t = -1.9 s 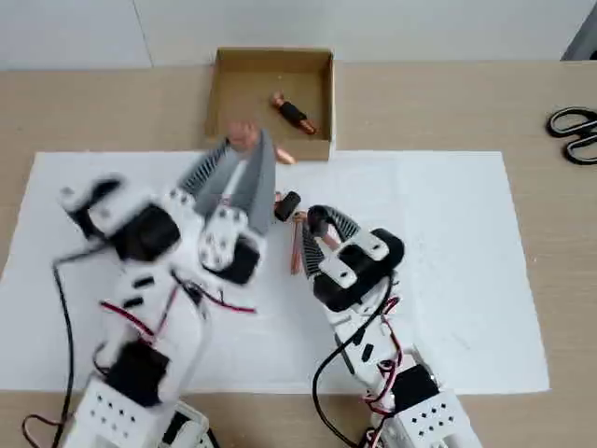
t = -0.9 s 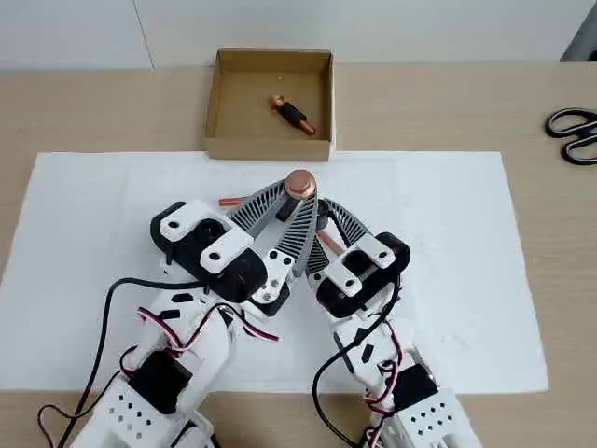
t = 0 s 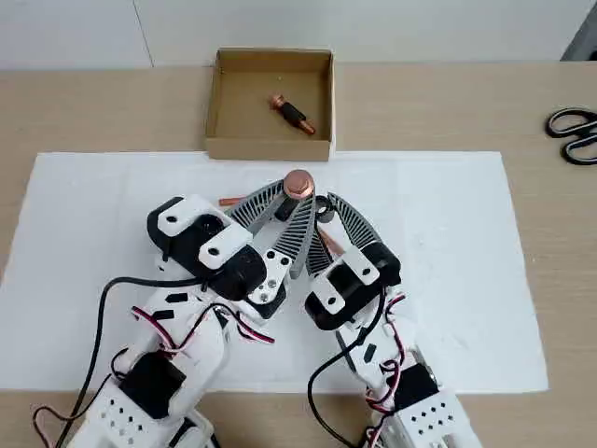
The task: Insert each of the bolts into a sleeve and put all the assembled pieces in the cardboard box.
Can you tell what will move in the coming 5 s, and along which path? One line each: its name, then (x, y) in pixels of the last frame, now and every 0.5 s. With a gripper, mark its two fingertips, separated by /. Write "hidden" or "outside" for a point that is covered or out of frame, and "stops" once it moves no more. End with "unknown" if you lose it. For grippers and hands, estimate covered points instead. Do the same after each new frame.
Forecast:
copper bolt: (298, 188) (299, 188) (303, 201) (309, 207) (315, 213) (382, 190) hidden (312, 86) hidden hidden hidden
black sleeve: (323, 209) (315, 212) (316, 212) (316, 215) (316, 218) (381, 202) hidden hidden hidden hidden hidden
left gripper: (286, 180)/(313, 189) (287, 179)/(314, 189) (291, 192)/(318, 201) (277, 181)/(312, 195) (262, 169)/(307, 189) (171, 161)/(178, 162) (142, 189)/(149, 189) (114, 190)/(119, 190) (105, 187)/(111, 187) (106, 188)/(112, 188) (107, 197)/(112, 197)
right gripper: (312, 208)/(329, 192) (303, 210)/(319, 197) (306, 209)/(323, 194) (305, 213)/(325, 196) (303, 217)/(326, 198) (367, 194)/(393, 189) (354, 178)/(377, 171) (320, 125)/(339, 118) (286, 107)/(304, 100) (260, 120)/(280, 112) (260, 116)/(288, 108)

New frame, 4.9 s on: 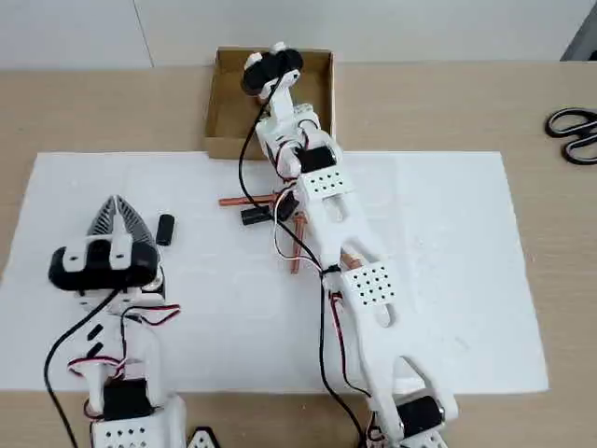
left gripper: (113, 195)/(118, 195) (83, 207)/(89, 206) (80, 218)/(86, 217) (72, 229)/(79, 227) (59, 235)/(65, 233) (50, 239)/(57, 236) (50, 239)/(57, 236) (64, 233)/(70, 231) (77, 227)/(84, 226) stops
right gripper: (258, 121)/(286, 112) (267, 97)/(293, 90) (274, 118)/(306, 116) (276, 148)/(310, 148) (273, 176)/(308, 177) (276, 192)/(313, 195) (286, 189)/(330, 198) (280, 187)/(325, 195) (272, 187)/(315, 192) (273, 194)/(313, 198) (278, 197)/(321, 203)

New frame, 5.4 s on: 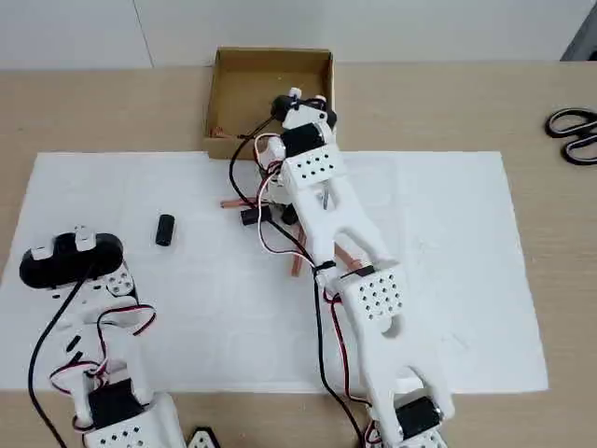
copper bolt: (252, 201) (250, 203) (248, 200) (243, 190) (242, 187) (243, 187) (243, 187) (243, 187) (243, 187) (243, 187) hidden
black sleeve: (292, 212) (298, 213) (290, 201) (285, 181) hidden hidden hidden (365, 215) (406, 232) (408, 245) (407, 252)
left gripper: (77, 227)/(84, 226) (77, 227)/(84, 226) (77, 227)/(84, 226) (88, 235)/(94, 233) (101, 236)/(107, 234) (133, 236)/(140, 235) (139, 241)/(146, 241) (136, 251)/(145, 251) (144, 227)/(163, 229) (200, 186)/(219, 195) (228, 174)/(248, 192)
right gripper: (283, 201)/(326, 209) (288, 206)/(315, 211) (281, 197)/(302, 200) (275, 178)/(296, 180) (286, 158)/(308, 155) (295, 155)/(318, 148) (316, 198)/(341, 192) (348, 213)/(377, 210) (391, 224)/(417, 224) (394, 236)/(420, 237) (394, 244)/(420, 245)

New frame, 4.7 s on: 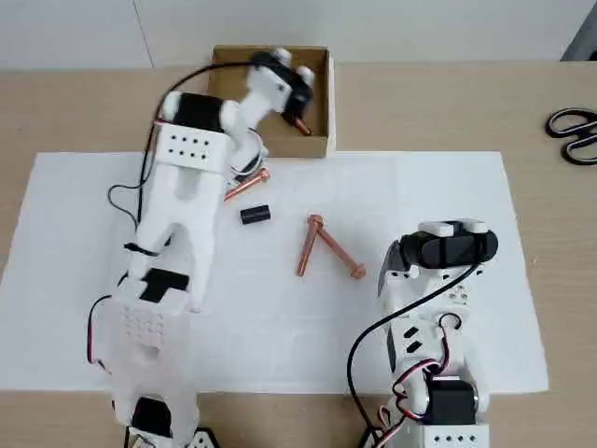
copper bolt: (243, 187) hidden hidden hidden hidden (252, 75) (256, 83) (263, 98) (270, 113) (292, 147) (308, 174)
black sleeve: (409, 250) (407, 253) (406, 253) (406, 253) (404, 249) (398, 228) (380, 221) (353, 222) (327, 224) (323, 221) (325, 217)
left gripper: (222, 169)/(242, 182) (232, 177)/(253, 199) (236, 178)/(252, 197) (240, 176)/(248, 187) (233, 147)/(244, 158) (236, 93)/(256, 101) (242, 80)/(266, 87) (250, 95)/(275, 100) (257, 111)/(285, 114) (279, 143)/(307, 147) (295, 168)/(324, 174)
right gripper: (396, 241)/(421, 243) (393, 246)/(419, 246) (392, 246)/(418, 246) (392, 246)/(418, 246) (390, 242)/(417, 242) (383, 220)/(410, 220) (364, 214)/(391, 210) (337, 217)/(363, 208) (311, 221)/(335, 207) (309, 220)/(330, 203) (312, 219)/(333, 202)

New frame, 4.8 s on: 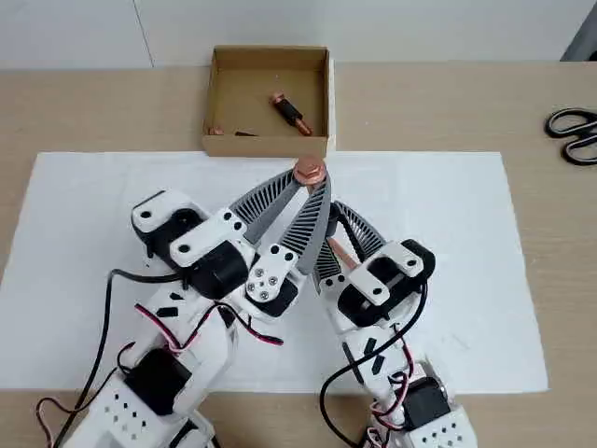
copper bolt: (310, 175) (305, 173) (306, 177) (310, 183) (314, 190) (318, 206) (334, 222) (375, 228) (394, 235) (395, 203) hidden
black sleeve: (330, 217) (318, 217) (313, 217) (313, 217) (313, 217) (316, 220) (333, 232) (374, 239) (394, 246) hidden hidden
left gripper: (298, 169)/(326, 175) (292, 166)/(320, 171) (292, 169)/(321, 174) (297, 175)/(325, 182) (301, 181)/(329, 190) (281, 165)/(324, 178) (197, 123)/(224, 130) (162, 155)/(170, 156) (169, 180)/(176, 181) (171, 181)/(177, 182) (173, 195)/(179, 195)
right gripper: (317, 218)/(337, 201) (305, 220)/(326, 204) (300, 219)/(323, 204) (300, 218)/(325, 202) (300, 216)/(327, 200) (303, 217)/(329, 199) (320, 229)/(345, 210) (360, 229)/(387, 227) (380, 236)/(407, 236) (382, 213)/(409, 208) (346, 149)/(370, 140)

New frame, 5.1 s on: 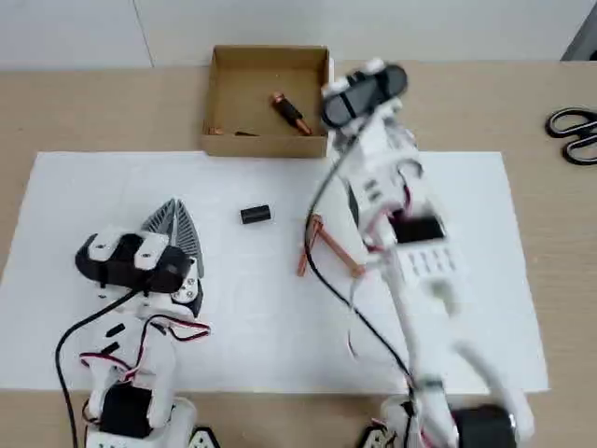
copper bolt with black sleeve: (291, 114) (291, 114) (288, 117) (284, 119) (281, 122) stops
left gripper: (173, 198)/(179, 199) (124, 189)/(130, 189) (123, 189)/(129, 189) (122, 189)/(128, 189) (121, 189)/(127, 189) (96, 193)/(104, 193) (14, 236)/(20, 233) (12, 242)/(17, 239) stops
right gripper: (338, 134)/(360, 125) (288, 107)/(307, 99) (284, 106)/(304, 98) (280, 105)/(302, 97) (276, 105)/(299, 96) (282, 132)/(310, 125) (237, 185)/(267, 171) (240, 198)/(271, 188) (246, 202)/(276, 189) (253, 204)/(281, 187) (253, 215)/(272, 189)

